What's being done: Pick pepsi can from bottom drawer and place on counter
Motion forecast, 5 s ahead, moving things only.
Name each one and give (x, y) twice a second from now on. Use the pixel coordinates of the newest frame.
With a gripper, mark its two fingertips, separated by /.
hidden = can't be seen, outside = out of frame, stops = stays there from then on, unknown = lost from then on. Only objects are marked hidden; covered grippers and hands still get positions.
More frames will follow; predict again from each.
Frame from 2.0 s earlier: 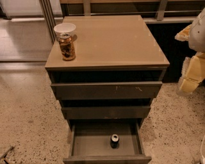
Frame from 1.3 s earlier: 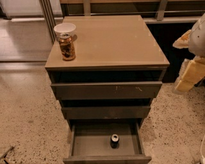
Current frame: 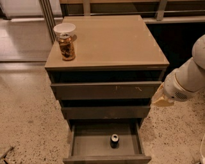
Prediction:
robot gripper with yellow fingers: (152, 100)/(153, 103) (151, 105)/(152, 108) (149, 122)/(149, 127) (141, 132)/(142, 135) (138, 137)/(138, 139) (137, 137)/(137, 140) (135, 138)/(136, 140) (132, 137)/(132, 140) (130, 138)/(130, 141) (128, 140)/(128, 142) (124, 140)/(124, 143)

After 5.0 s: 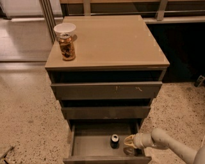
blue pepsi can: (115, 141) (115, 141) (115, 141) (115, 141) (115, 141) (114, 141) (114, 141) (115, 141) (117, 137) (118, 135) (117, 136)
robot gripper with yellow fingers: (124, 140)/(124, 143) (122, 136)/(121, 148) (119, 134)/(119, 149) (115, 132)/(116, 150) (112, 130)/(113, 150) (110, 133)/(111, 146) (110, 135)/(111, 145) (111, 134)/(111, 145) (113, 130)/(113, 142) (114, 127)/(113, 140) (113, 127)/(113, 140)

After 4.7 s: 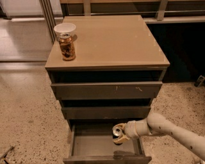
blue pepsi can: (117, 136) (117, 135) (117, 130) (114, 120) (110, 102) (110, 99) (110, 90) (111, 78) (112, 64) (114, 53) (117, 47)
robot gripper with yellow fingers: (113, 128)/(113, 141) (113, 127)/(113, 140) (111, 122)/(111, 135) (108, 111)/(108, 124) (104, 92)/(102, 106) (103, 88)/(101, 103) (104, 78)/(101, 93) (106, 64)/(101, 80) (107, 50)/(102, 66) (109, 39)/(104, 54) (112, 33)/(108, 47)

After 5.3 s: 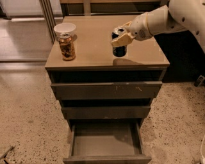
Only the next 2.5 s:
blue pepsi can: (119, 42) (120, 43) (120, 47) stops
robot gripper with yellow fingers: (115, 29)/(111, 43) (115, 31)/(112, 43) (116, 36)/(112, 47) stops

